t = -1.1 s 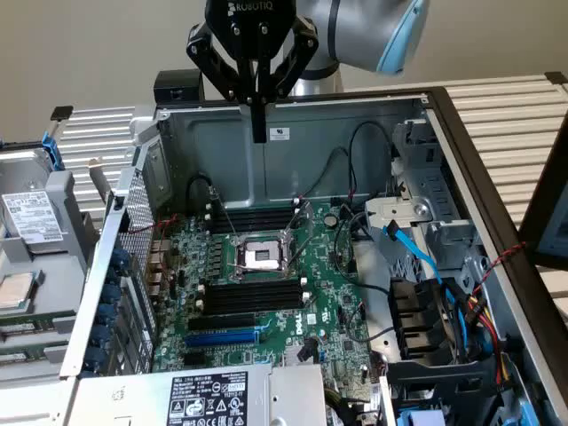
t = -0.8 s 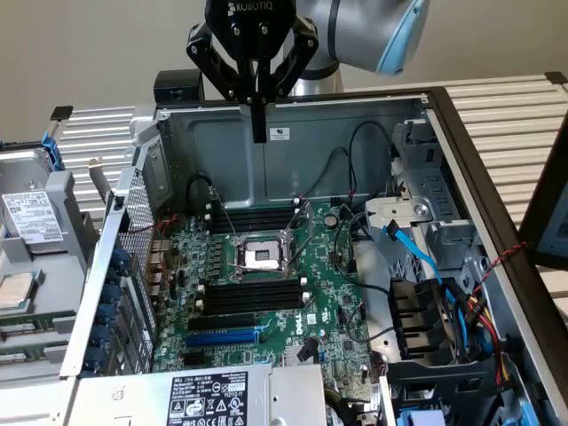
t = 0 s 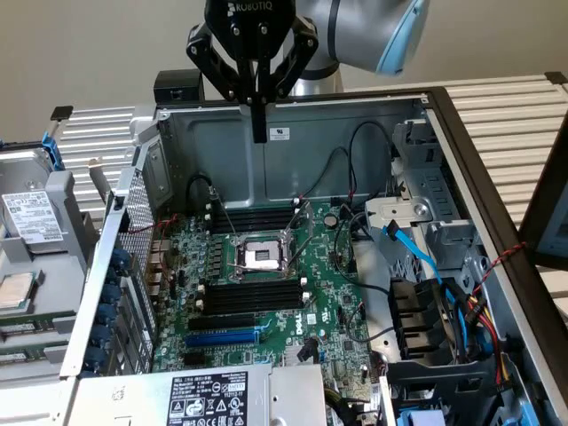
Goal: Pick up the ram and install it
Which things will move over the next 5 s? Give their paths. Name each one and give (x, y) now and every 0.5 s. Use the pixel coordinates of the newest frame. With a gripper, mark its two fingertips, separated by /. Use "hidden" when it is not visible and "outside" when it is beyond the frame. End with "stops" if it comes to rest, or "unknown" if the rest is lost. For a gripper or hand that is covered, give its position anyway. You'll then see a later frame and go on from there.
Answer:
black two-finger gripper: (257, 142)/(264, 142) (240, 143)/(247, 143) (223, 145)/(230, 145) (207, 146)/(214, 146) (190, 147)/(197, 147) (167, 150)/(174, 150) (144, 153)/(151, 153) (121, 155)/(128, 155) (98, 158)/(105, 158) (77, 160)/(85, 160) (61, 162)/(68, 162)

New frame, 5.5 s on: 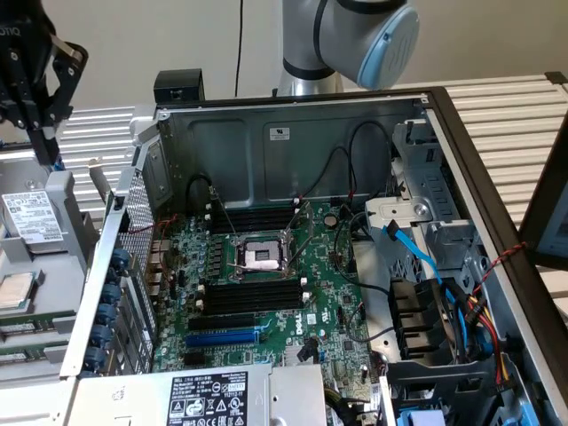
black two-finger gripper: (44, 164)/(51, 164) (39, 165)/(47, 165) (35, 166)/(43, 165) (31, 167)/(39, 166) (25, 170)/(33, 168) (18, 172)/(26, 171) (16, 174)/(24, 172) (15, 176)/(23, 173) (14, 177)/(22, 174) (14, 179)/(22, 175) (11, 181)/(19, 176)

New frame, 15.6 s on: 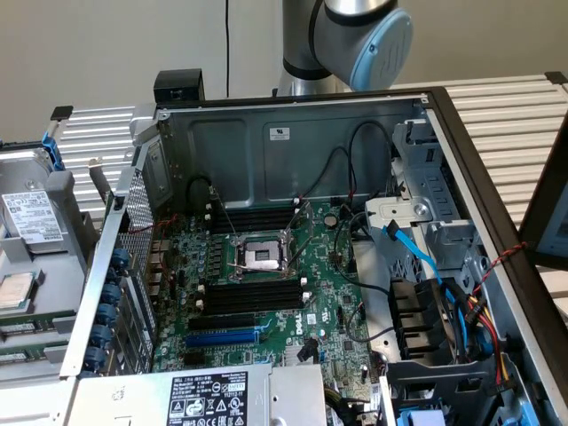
black two-finger gripper: outside outside (1, 258)/(8, 243) (2, 263)/(10, 248) (5, 272)/(13, 256) (6, 284)/(15, 267) (8, 296)/(16, 278) (12, 302)/(20, 284) (17, 308)/(25, 290) (20, 316)/(27, 299) (23, 324)/(30, 307)

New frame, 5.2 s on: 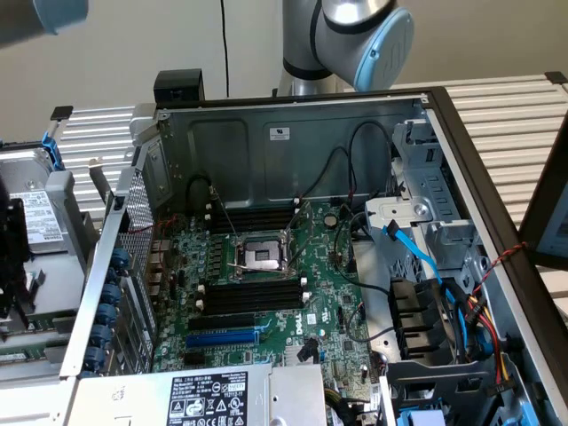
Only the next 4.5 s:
black two-finger gripper: (24, 328)/(31, 311) (28, 335)/(35, 317) (32, 341)/(38, 324) (36, 346)/(42, 329) (38, 349)/(43, 334) (41, 352)/(44, 338) (41, 355)/(44, 341) (41, 356)/(43, 343) stops

